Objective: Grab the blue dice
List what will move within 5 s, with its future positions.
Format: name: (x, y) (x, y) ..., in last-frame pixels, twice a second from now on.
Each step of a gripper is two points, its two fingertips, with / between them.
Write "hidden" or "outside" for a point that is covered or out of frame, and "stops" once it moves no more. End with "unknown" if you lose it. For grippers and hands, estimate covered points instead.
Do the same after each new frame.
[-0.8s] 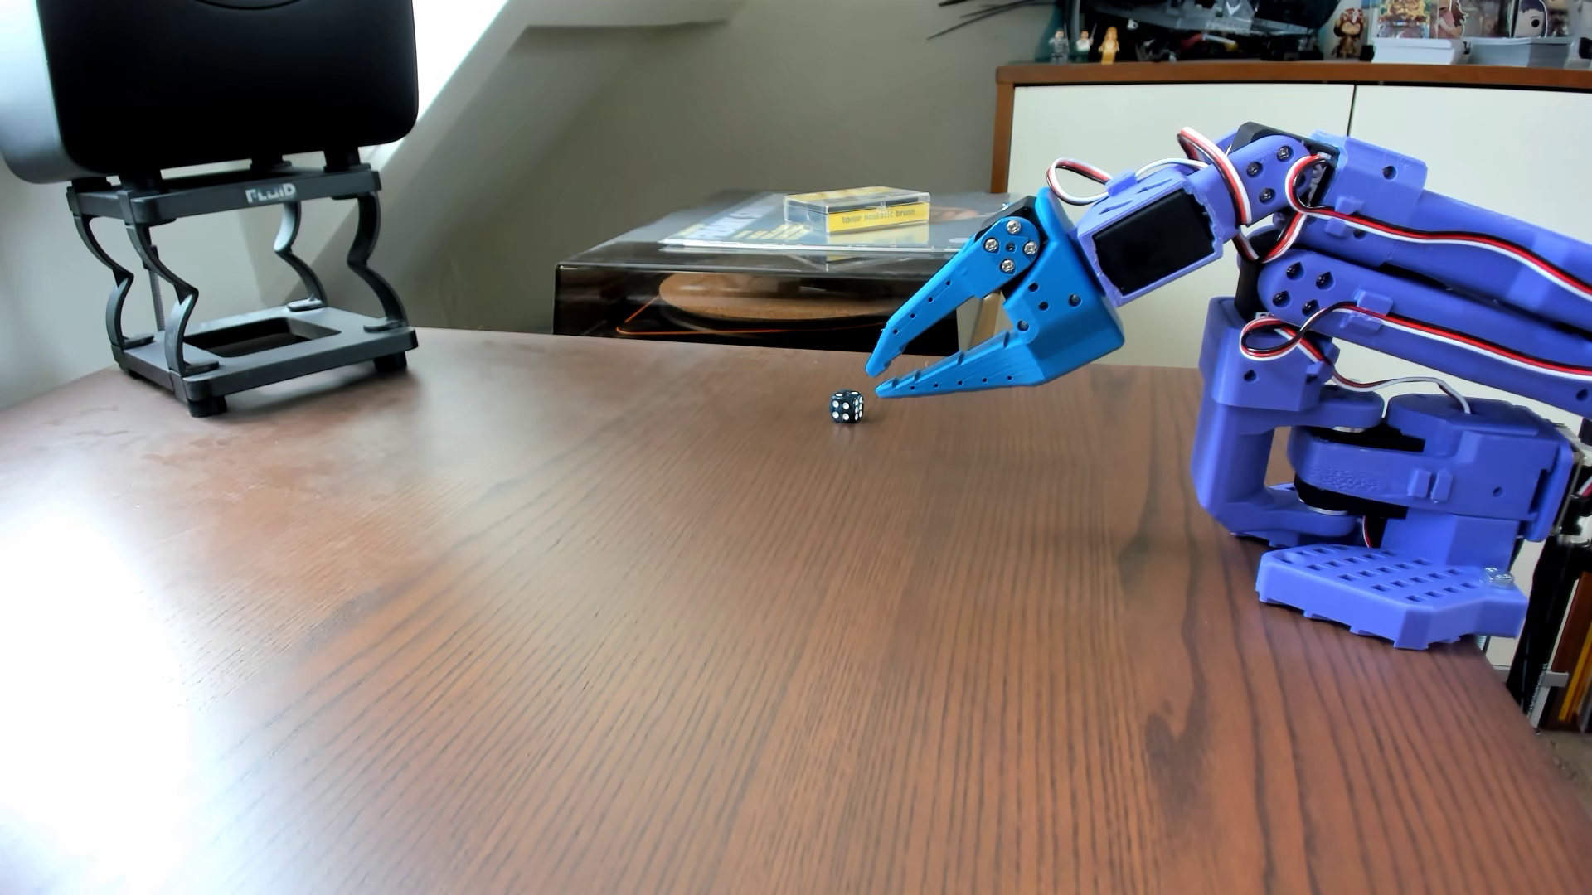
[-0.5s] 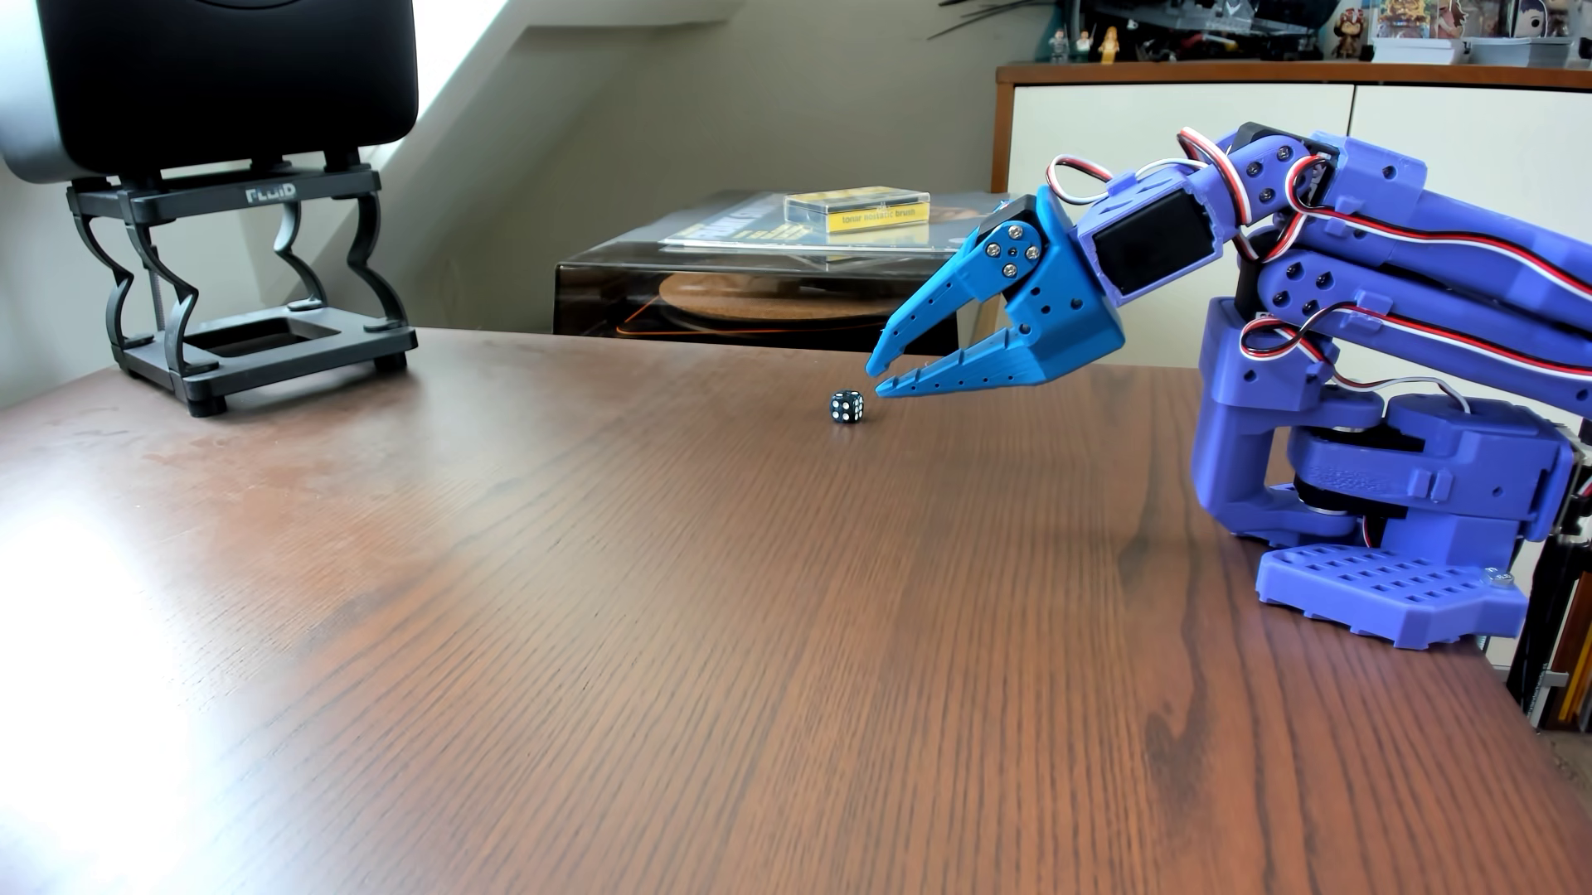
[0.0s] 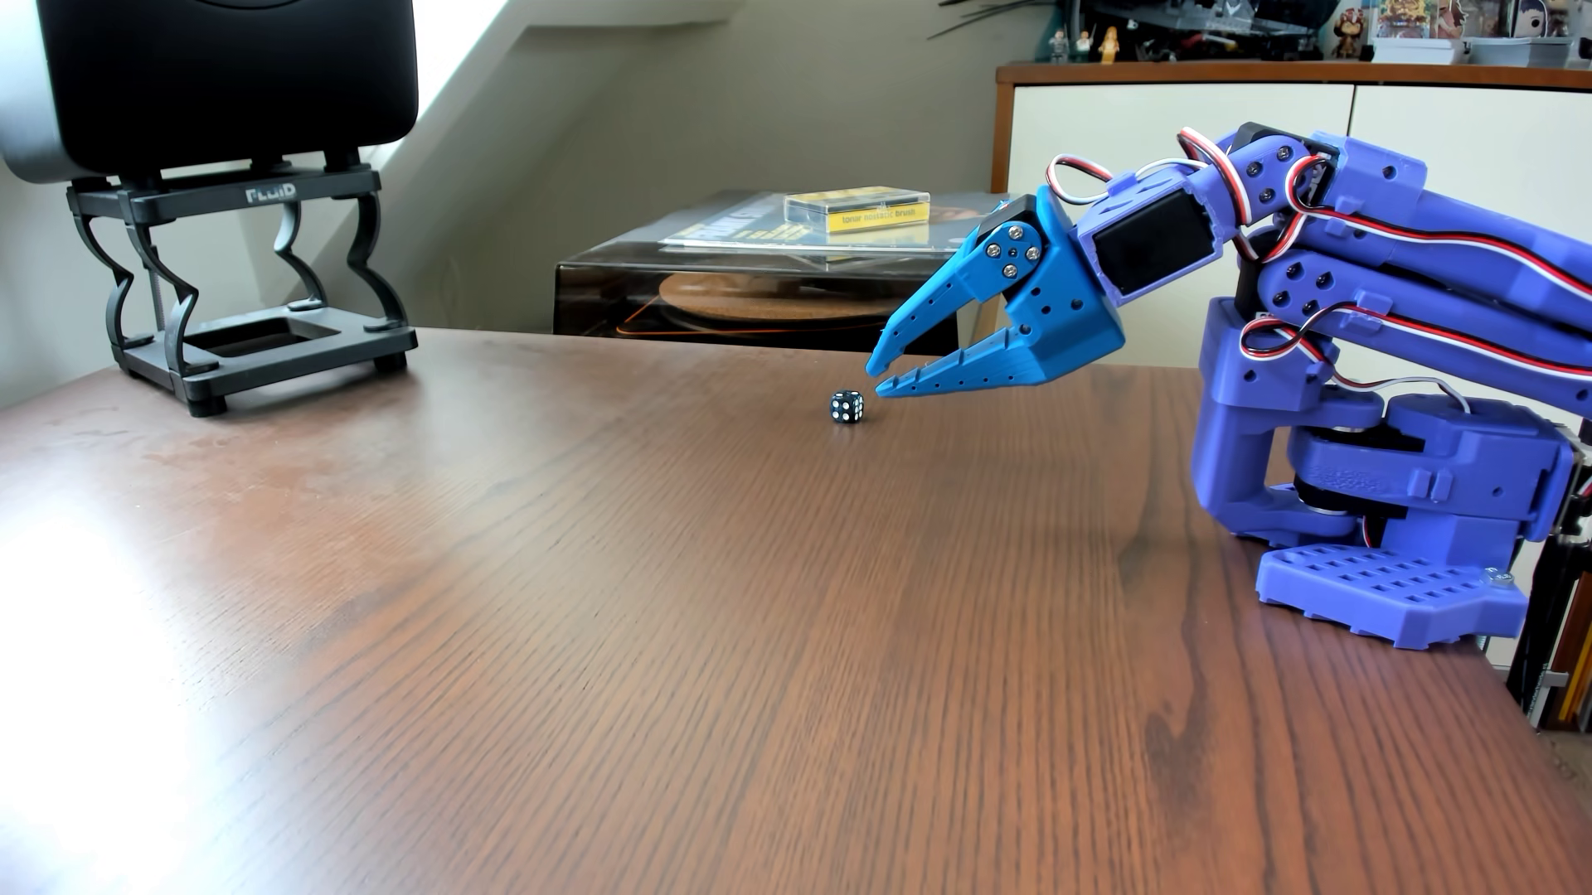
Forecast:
dark blue dice with white pips: (846, 408) (846, 408) (846, 408) (846, 408) (846, 408) (846, 408) (846, 408) (846, 408) (888, 415) (841, 393) hidden
blue robot gripper: (871, 373)/(878, 390) (891, 308)/(898, 326) (839, 239)/(854, 248) (850, 295)/(870, 298) (836, 357)/(899, 368) (793, 368)/(886, 385) (808, 378)/(893, 398) (818, 395)/(905, 413) (871, 410)/(905, 415) (823, 388)/(858, 395) outside

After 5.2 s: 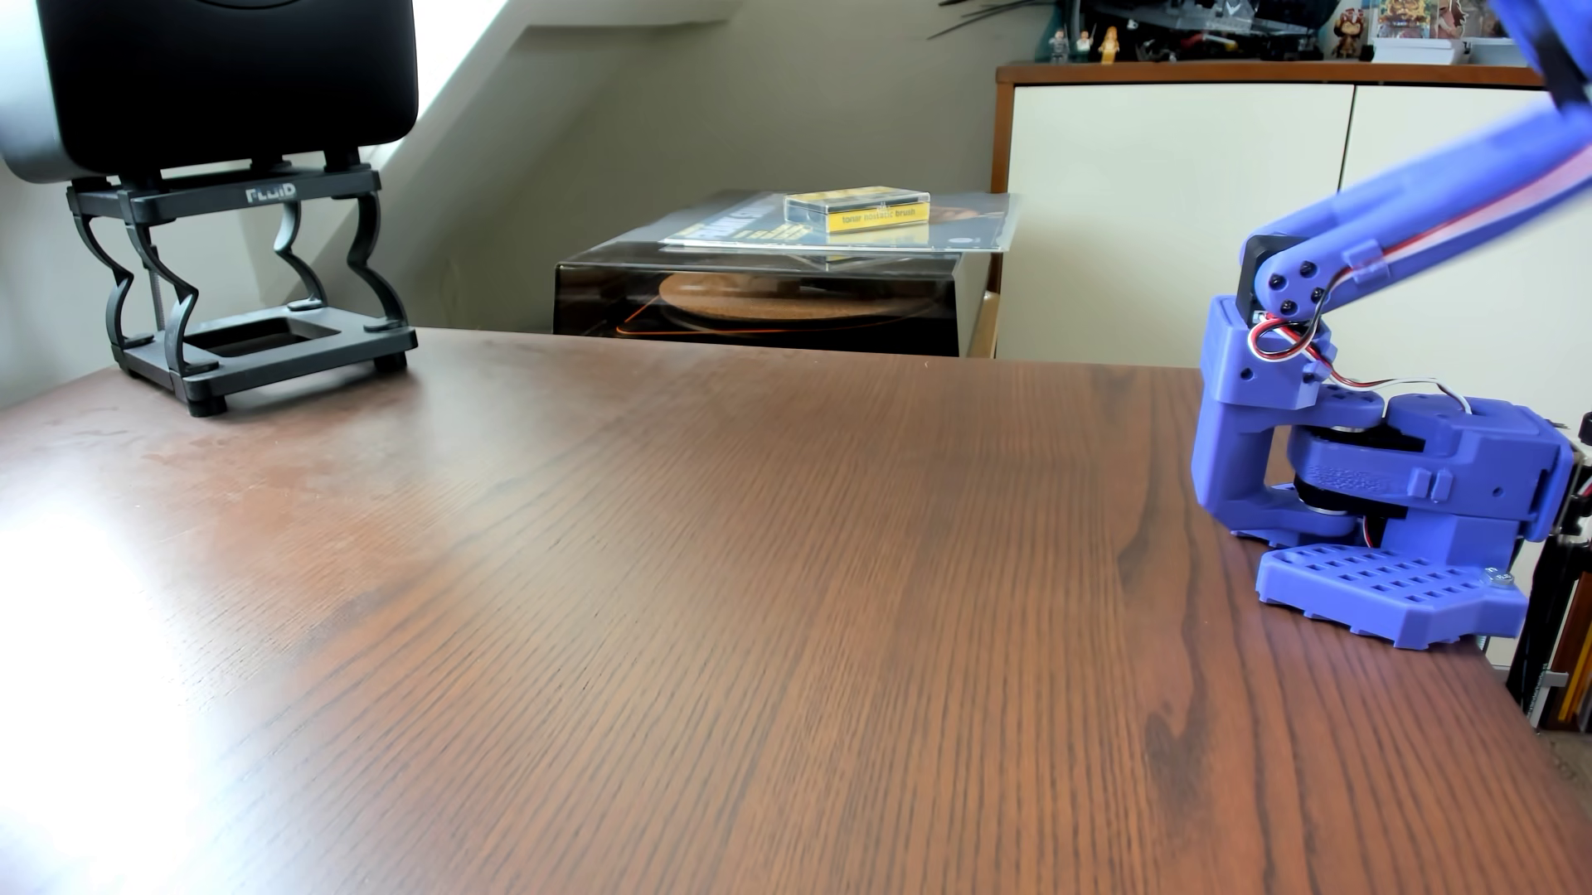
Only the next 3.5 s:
dark blue dice with white pips: hidden hidden (806, 510) (551, 569) (406, 611) (395, 619) stops
blue robot gripper: outside outside (945, 0)/(945, 75) (945, 0)/(945, 75) (930, 103)/(936, 148) (919, 229)/(930, 252) (918, 325)/(930, 346) (916, 421)/(930, 439)

